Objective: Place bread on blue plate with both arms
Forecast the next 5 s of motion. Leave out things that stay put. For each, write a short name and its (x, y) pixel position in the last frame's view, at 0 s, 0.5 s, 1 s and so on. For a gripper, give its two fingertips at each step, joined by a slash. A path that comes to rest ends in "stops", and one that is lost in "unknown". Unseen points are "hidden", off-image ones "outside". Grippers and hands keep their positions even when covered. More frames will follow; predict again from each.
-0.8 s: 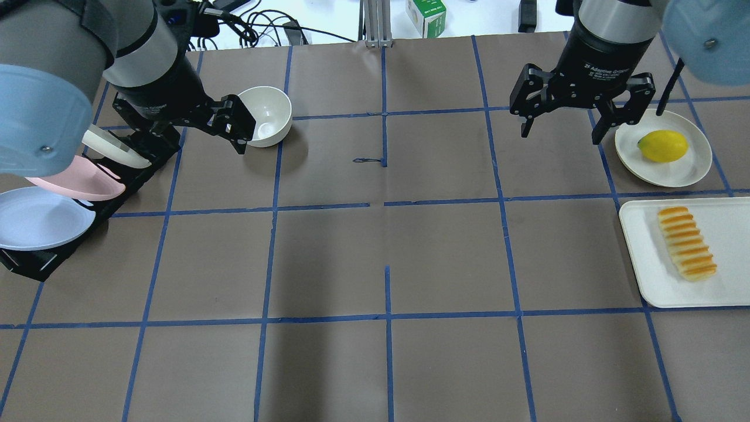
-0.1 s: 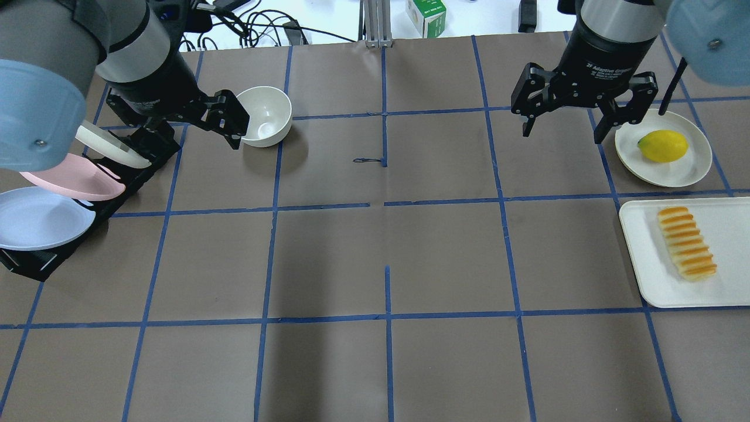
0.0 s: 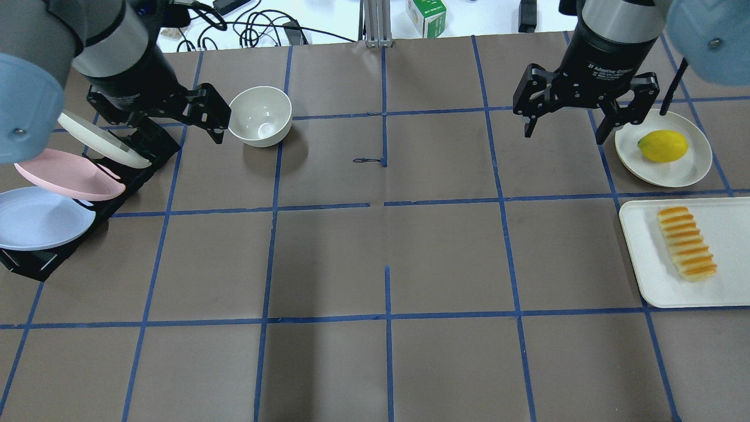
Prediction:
blue plate: (37, 218) (37, 218) (37, 218) (37, 218) (37, 218) (28, 221) (13, 223) (4, 234) (12, 274) (130, 243) (268, 204)
ridged golden bread: (687, 243) (687, 243) (687, 243) (687, 243) (687, 243) (687, 243) (687, 245) (689, 245) (701, 238) (697, 200) (684, 159)
robot's left gripper: (154, 134)/(215, 136) (3, 148)/(66, 137) outside outside outside outside outside outside outside (60, 256)/(60, 256) (220, 220)/(220, 220)
robot's right gripper: (529, 133)/(595, 140) (575, 133)/(642, 138) (643, 147)/(707, 151) (673, 174)/(732, 173) (680, 200)/(733, 200) (666, 222)/(715, 225) (659, 230)/(705, 232) (663, 235)/(696, 237) (691, 227)/(699, 227) (695, 184)/(704, 184) (675, 146)/(682, 146)

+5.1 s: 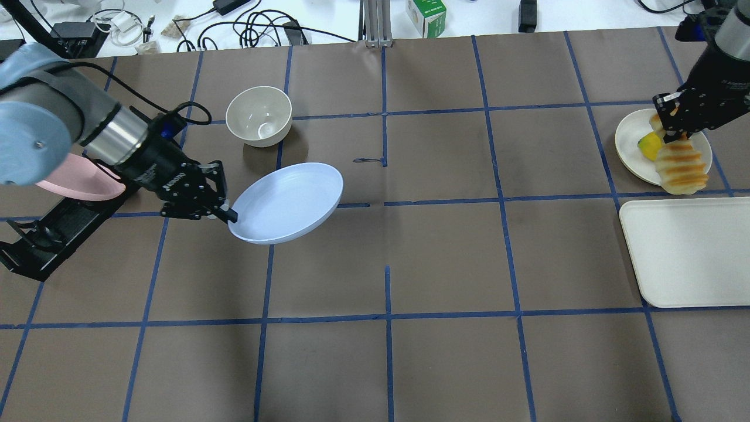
blue plate: (285, 203) (346, 202) (388, 205) (389, 212) stops
ridged golden bread: (679, 157) (638, 151) (588, 148) (513, 156) (445, 176) (403, 201) (391, 217) stops
robot's left gripper: (236, 219)/(236, 219) (325, 210)/(325, 210) (343, 222)/(343, 222) (347, 223)/(347, 223) (321, 208)/(352, 189) (286, 179)/(327, 157) (242, 170)/(295, 150) (196, 169)/(260, 160) (179, 150)/(242, 151) (184, 152)/(245, 155) (192, 155)/(252, 157)
robot's right gripper: (668, 143)/(675, 143) (624, 132)/(631, 132) (585, 132)/(591, 132) (509, 141)/(515, 141) (436, 158)/(442, 159) (400, 186)/(405, 186) (387, 202)/(393, 202) (371, 199)/(407, 201) (392, 172)/(437, 174) (480, 148)/(535, 146) (502, 142)/(561, 141)

